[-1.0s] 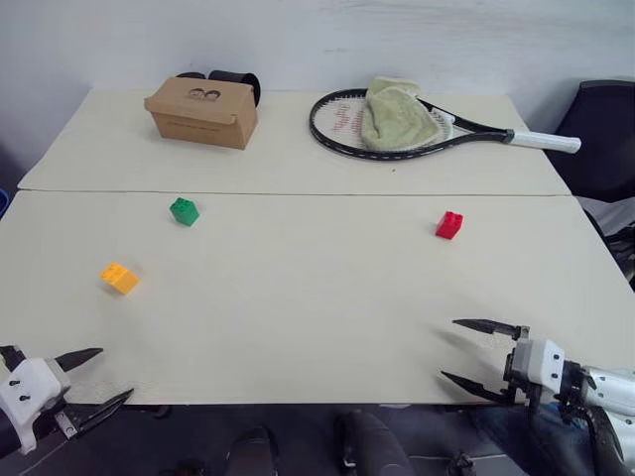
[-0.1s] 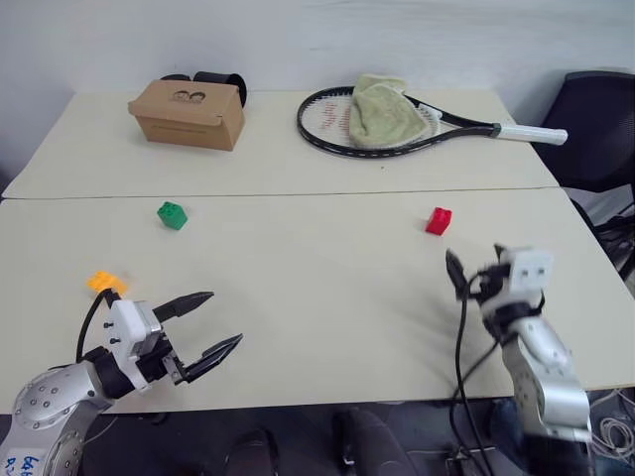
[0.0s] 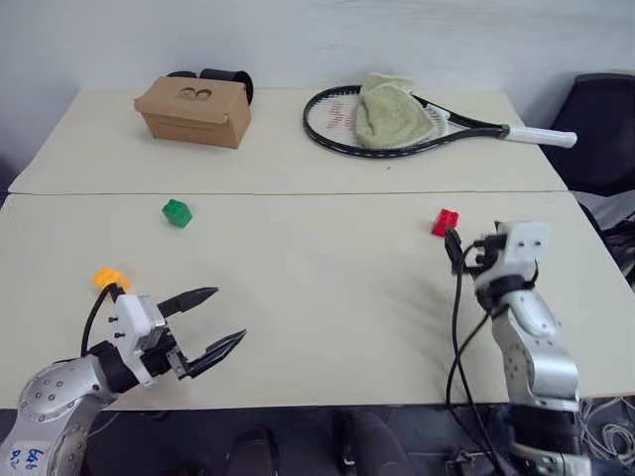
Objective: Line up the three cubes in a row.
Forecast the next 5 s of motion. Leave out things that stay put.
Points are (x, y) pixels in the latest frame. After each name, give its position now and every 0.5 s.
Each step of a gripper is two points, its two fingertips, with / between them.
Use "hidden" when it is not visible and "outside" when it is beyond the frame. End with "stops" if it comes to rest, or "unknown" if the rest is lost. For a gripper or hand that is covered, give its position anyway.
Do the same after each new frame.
red toy brick: (444, 223) (439, 217) (424, 198) (364, 286) (359, 286) (364, 288) (370, 287) stops
green toy brick: (178, 213) (169, 214) (163, 215) (166, 215) (166, 215) (173, 212) (186, 207) (193, 204) (200, 201) (282, 280) (311, 284)
yellow toy brick: (112, 282) (103, 285) (96, 289) (100, 288) (100, 288) (107, 283) (117, 276) (115, 277) (113, 278) (114, 278) (120, 275)
left gripper: (218, 289)/(247, 330) (226, 288)/(255, 329) (231, 290)/(260, 331) (227, 298)/(255, 339) (162, 323)/(201, 352) (68, 321)/(119, 332) (78, 255)/(122, 265) (135, 226)/(166, 237) (193, 196)/(209, 210) (289, 270)/(290, 292) (319, 274)/(318, 298)
right gripper: (496, 221)/(447, 227) (470, 213)/(434, 216) (438, 194)/(411, 196) (351, 275)/(352, 297) (366, 256)/(364, 292) (405, 233)/(395, 280) (419, 237)/(403, 282) (421, 243)/(402, 287) (424, 248)/(401, 292) (434, 281)/(423, 335) (433, 288)/(422, 343)

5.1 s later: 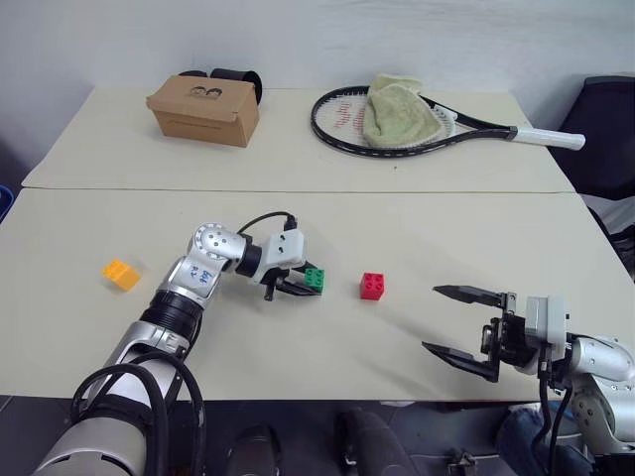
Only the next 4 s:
yellow toy brick: (121, 275) (112, 281) (107, 284) (116, 278) (108, 285) (153, 281) (228, 273) (246, 277) (247, 279)
left gripper: (321, 271)/(320, 294) (290, 257)/(289, 294) (104, 312)/(149, 333) (52, 325)/(97, 333) (102, 266)/(130, 282) (167, 266)/(175, 281) (250, 264)/(247, 286) (262, 266)/(259, 291) (232, 258)/(229, 295)
right gripper: (433, 288)/(421, 342) (433, 292)/(422, 346) (401, 264)/(393, 320) (393, 258)/(384, 314) (395, 258)/(383, 314) (402, 260)/(389, 316) (415, 262)/(399, 316) (426, 263)/(408, 316) (426, 263)/(410, 314)

